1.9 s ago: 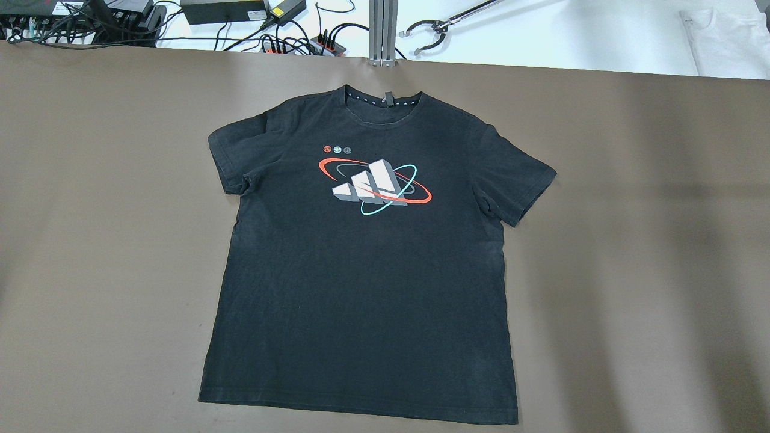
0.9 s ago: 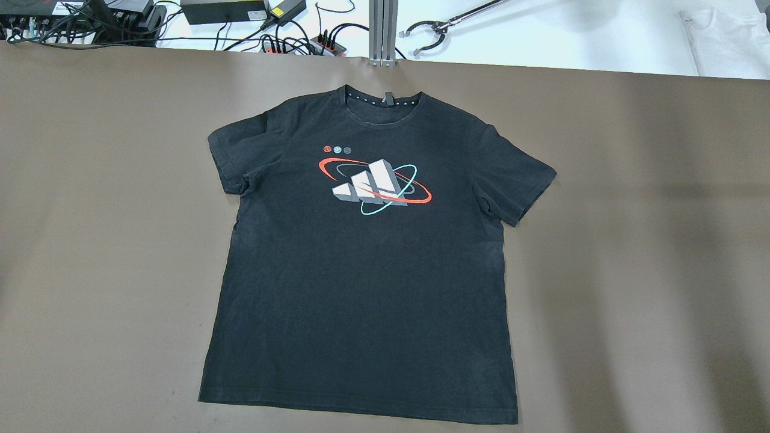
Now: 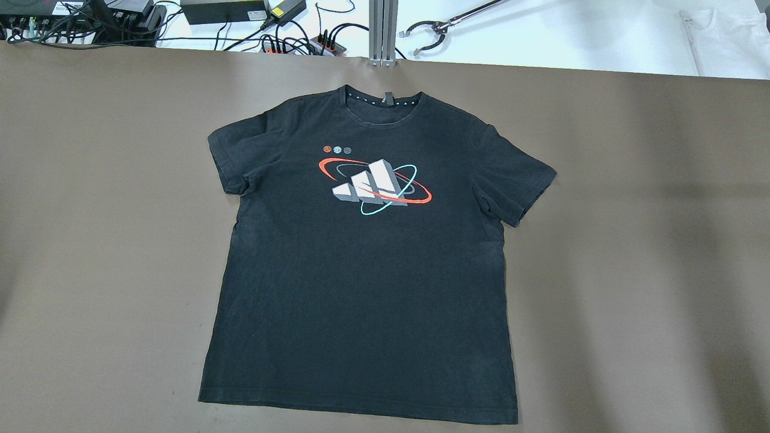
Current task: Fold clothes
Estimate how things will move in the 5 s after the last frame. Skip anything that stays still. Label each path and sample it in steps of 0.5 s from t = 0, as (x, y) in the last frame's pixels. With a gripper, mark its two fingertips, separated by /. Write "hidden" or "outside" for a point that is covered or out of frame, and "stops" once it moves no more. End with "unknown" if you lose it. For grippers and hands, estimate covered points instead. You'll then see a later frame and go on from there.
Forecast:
robot's left gripper: outside outside outside outside (45, 73)/(87, 96) (134, 91)/(170, 108) (188, 116)/(221, 129) (198, 125)/(229, 138) (208, 133)/(226, 140) (211, 133)/(222, 138) (217, 133)/(218, 133)
robot's right gripper: outside outside outside outside (669, 147)/(716, 134) (602, 152)/(644, 143) (594, 156)/(635, 147) (590, 159)/(632, 149) stops

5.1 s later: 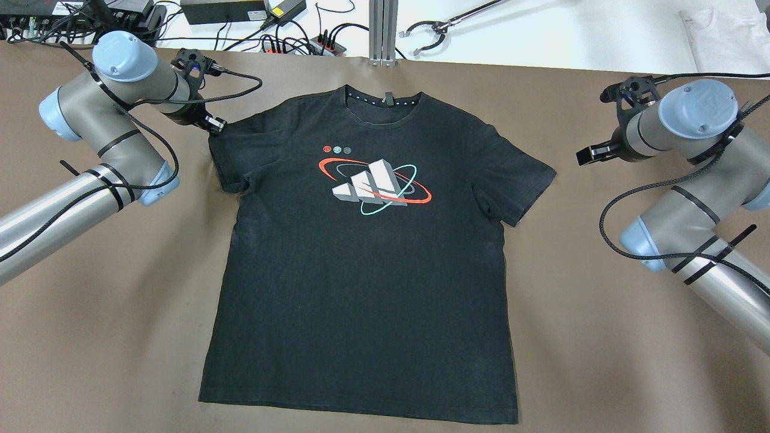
robot's left gripper: (217, 132)/(218, 133) (231, 127)/(232, 127) (282, 143)/(283, 143) (302, 150)/(303, 150) (301, 149)/(302, 149) (308, 139)/(320, 139) (302, 136)/(339, 136) stops
robot's right gripper: (587, 162)/(628, 152) (585, 165)/(626, 155) (585, 165)/(626, 155) (585, 166)/(625, 157) (583, 168)/(624, 158) (580, 167)/(621, 157) (555, 149)/(594, 144) (539, 165)/(570, 163) (543, 178)/(569, 177) (549, 178)/(560, 177) (545, 170)/(546, 170)

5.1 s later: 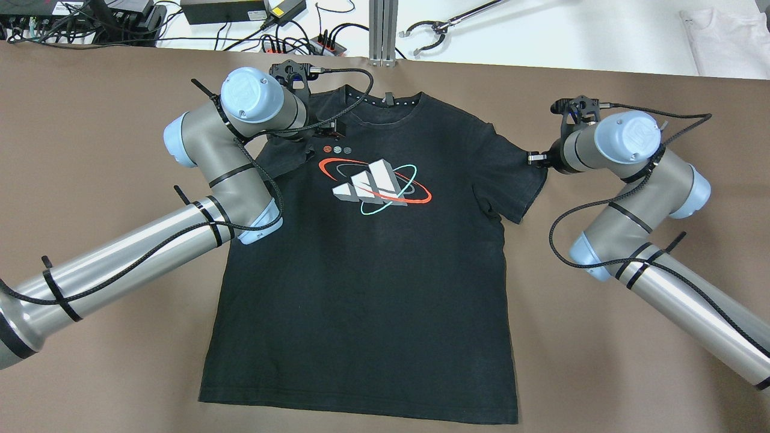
robot's left gripper: (300, 136)/(338, 136) (296, 135)/(333, 137) (291, 137)/(329, 139) (289, 139)/(326, 140) (287, 140)/(324, 142) (287, 141)/(324, 142) (290, 138)/(328, 140) (284, 145)/(322, 144) (260, 209)/(298, 206) (202, 284)/(241, 282) (173, 359)/(215, 360)
robot's right gripper: (542, 167)/(542, 167) (508, 154)/(509, 154) (474, 155)/(474, 155) (458, 154)/(459, 154) (451, 149)/(451, 149) (450, 152)/(451, 152) (430, 148)/(463, 154) (440, 178)/(479, 183) (447, 244)/(489, 250) (465, 322)/(509, 328) (473, 382)/(519, 386)

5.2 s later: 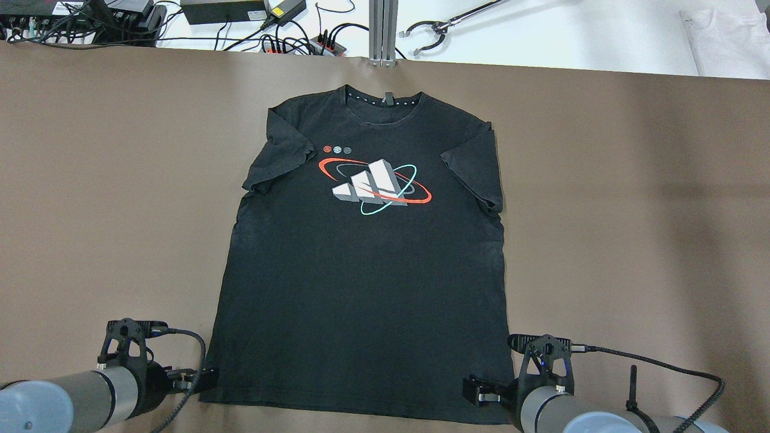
robot's left gripper: (176, 377)/(219, 379) (193, 398)/(214, 400) (195, 400)/(213, 402) (197, 401)/(211, 403) (203, 401)/(204, 401) (203, 401)/(204, 401) (205, 401)/(206, 401) (206, 401)/(206, 401) (206, 401)/(207, 401) (207, 399)/(208, 399) (209, 385)/(209, 385)
robot's right gripper: (474, 389)/(521, 392) (474, 390)/(521, 393) (473, 390)/(520, 393) (472, 390)/(519, 393) (476, 391)/(523, 394) (490, 409)/(532, 413) (498, 422)/(533, 426) (502, 424)/(526, 426) (509, 423)/(518, 424) (511, 420)/(511, 420) (510, 395)/(510, 395)

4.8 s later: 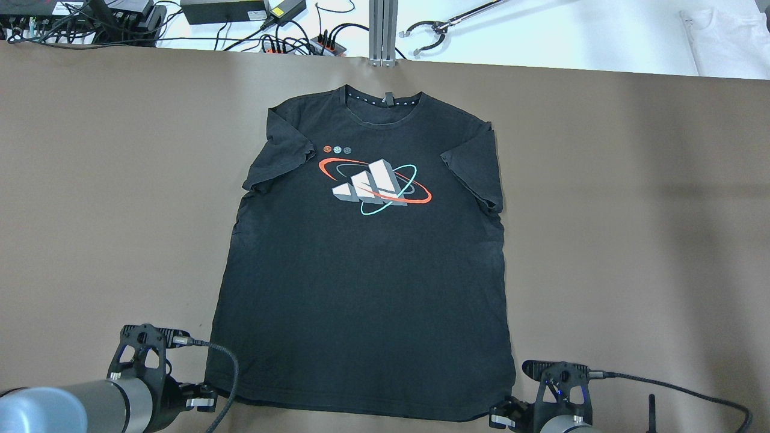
black printed T-shirt: (366, 260) (367, 251) (369, 252) (365, 289) (355, 353) (355, 333) (355, 300) (353, 292) (352, 284) stops
robot's left gripper: (207, 393)/(207, 393) (216, 355)/(216, 355) (232, 297)/(233, 297) (197, 393)/(198, 393) outside (182, 393)/(183, 393) (169, 294)/(170, 294) (179, 238)/(180, 238) (197, 208)/(198, 208) (207, 197)/(208, 197) (220, 200)/(221, 200)
robot's right gripper: (508, 406)/(509, 406) (502, 354)/(503, 354) (517, 329)/(517, 329) outside outside outside (558, 363)/(559, 363) (551, 314)/(551, 314) (531, 269)/(532, 269) (508, 247)/(509, 247) (504, 241)/(504, 241)

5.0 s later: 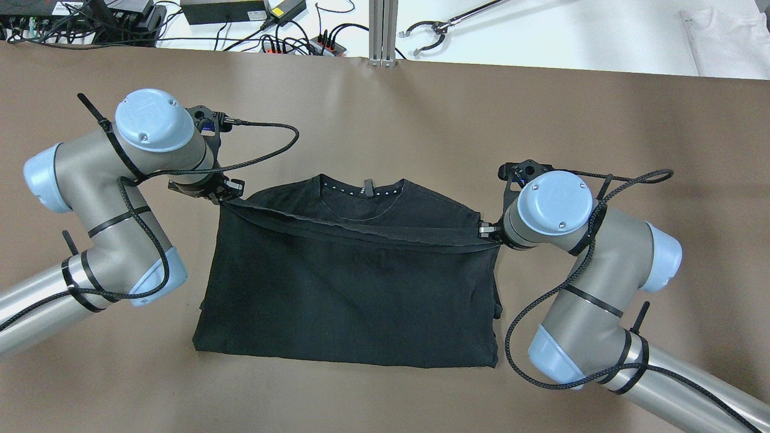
black printed T-shirt: (350, 279) (350, 279) (350, 278) (350, 278) (350, 278) (350, 278) (350, 277) (350, 275) (353, 259) (357, 232) (365, 216)
robot's left gripper: (219, 199)/(220, 200) (226, 204)/(227, 204) (224, 194)/(244, 197) (185, 226)/(228, 235) (174, 293)/(217, 306) (185, 329)/(217, 339) (195, 340)/(217, 346) (206, 339)/(207, 339) (199, 274)/(200, 275) (222, 172)/(223, 173) (273, 122)/(274, 123)
robot's right gripper: (504, 241)/(505, 241) (502, 238)/(503, 238) (488, 222)/(510, 222) (483, 224)/(526, 223) (483, 227)/(527, 226) stops

